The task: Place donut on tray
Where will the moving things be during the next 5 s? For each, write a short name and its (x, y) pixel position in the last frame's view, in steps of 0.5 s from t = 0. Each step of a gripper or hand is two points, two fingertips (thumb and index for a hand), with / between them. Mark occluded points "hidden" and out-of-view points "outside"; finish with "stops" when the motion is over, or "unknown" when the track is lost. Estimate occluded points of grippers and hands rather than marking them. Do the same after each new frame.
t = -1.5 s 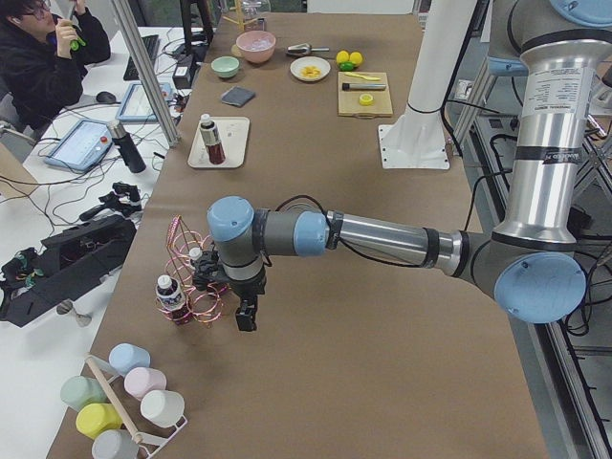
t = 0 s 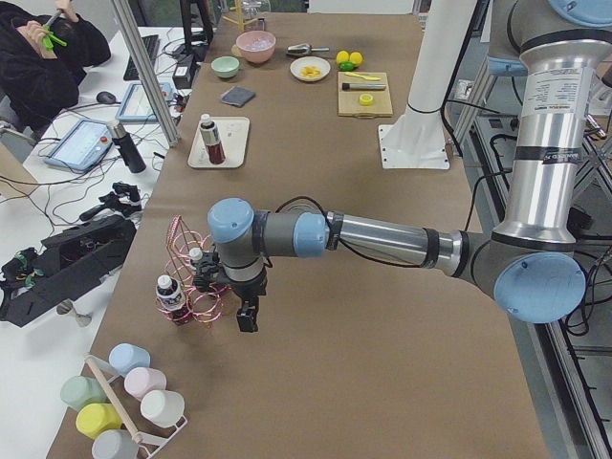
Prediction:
green-handled reacher tool: (52, 29) (53, 35) (54, 41) (53, 45) (35, 39) (18, 33) (10, 41) (7, 44) stops
right gripper: outside outside outside (305, 26)/(307, 23) (307, 38)/(309, 35) (310, 49)/(312, 47) (311, 54)/(312, 51) (312, 57)/(313, 54) (312, 60)/(314, 57) stops
hand on the left: (42, 26)/(49, 32) (47, 26)/(55, 34) (53, 27)/(61, 36) (56, 27)/(63, 37) (36, 25)/(36, 28) (17, 22)/(8, 19) (15, 30)/(9, 28) (16, 35)/(11, 32) (18, 37)/(12, 33) stops

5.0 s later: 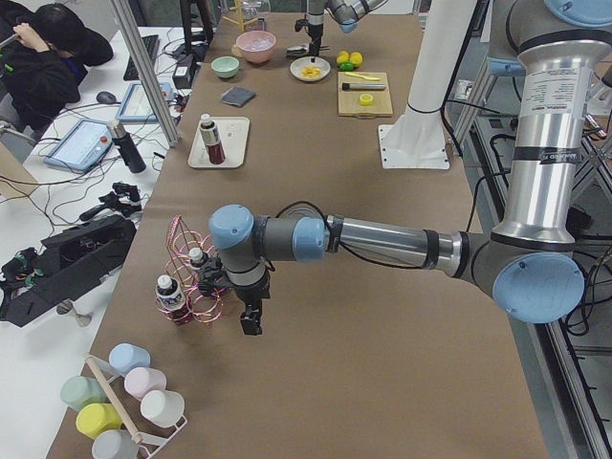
white plate with donut: (310, 69) (310, 70) (310, 71) (301, 70) (292, 68) (274, 80) (261, 91) (252, 100) (238, 108) (224, 115) (223, 123)
green-handled reacher tool: (6, 44) (12, 40) (18, 37) (23, 39) (28, 41) stops
right gripper: (313, 61)/(314, 59) (313, 61)/(314, 59) (314, 61)/(315, 59) (306, 60)/(307, 58) (297, 59)/(298, 57) (280, 69)/(281, 68) (269, 79)/(270, 77) (261, 87)/(262, 85) (247, 94)/(248, 92) (233, 100)/(235, 98) (229, 107)/(233, 103)
hand on the left: (20, 39)/(15, 33) (31, 30)/(26, 25) (43, 20)/(36, 17) (43, 22)/(40, 17) (41, 26)/(43, 19) stops

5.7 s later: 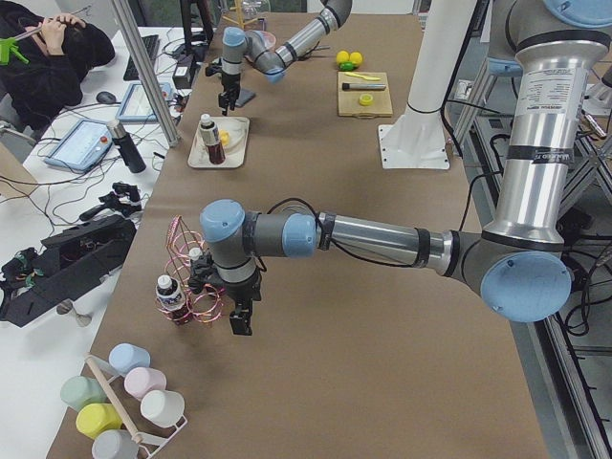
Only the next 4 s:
green-handled reacher tool: (27, 37) (28, 35) (37, 36) (59, 41) (76, 43) (83, 38) (87, 35) (77, 38) (70, 40)
left gripper: (242, 335)/(243, 328) (242, 335)/(243, 328) (242, 335)/(243, 328) (243, 335)/(244, 329) (244, 336)/(245, 329) (245, 337)/(246, 331) (247, 339)/(248, 333) (252, 343)/(253, 337) (256, 346)/(257, 339)
right gripper: (224, 116)/(231, 110) (230, 96)/(239, 90) (246, 75)/(253, 69) (274, 51)/(279, 47) (294, 34)/(296, 32) outside outside outside outside
hand on the left: (40, 28)/(47, 20) (42, 28)/(48, 19) (50, 29)/(57, 23) (67, 32)/(78, 34) (80, 35)/(93, 42) (83, 38)/(95, 43) (84, 42)/(93, 47) (73, 51)/(82, 57) (65, 57)/(74, 64)
hand on the right: (59, 22)/(53, 18) (60, 22)/(53, 18) (66, 20)/(60, 15) (81, 14)/(76, 9) (92, 10)/(88, 3) (91, 7)/(87, 2) (90, 5)/(87, 1) (87, 4)/(84, 0) (85, 4)/(82, 0)

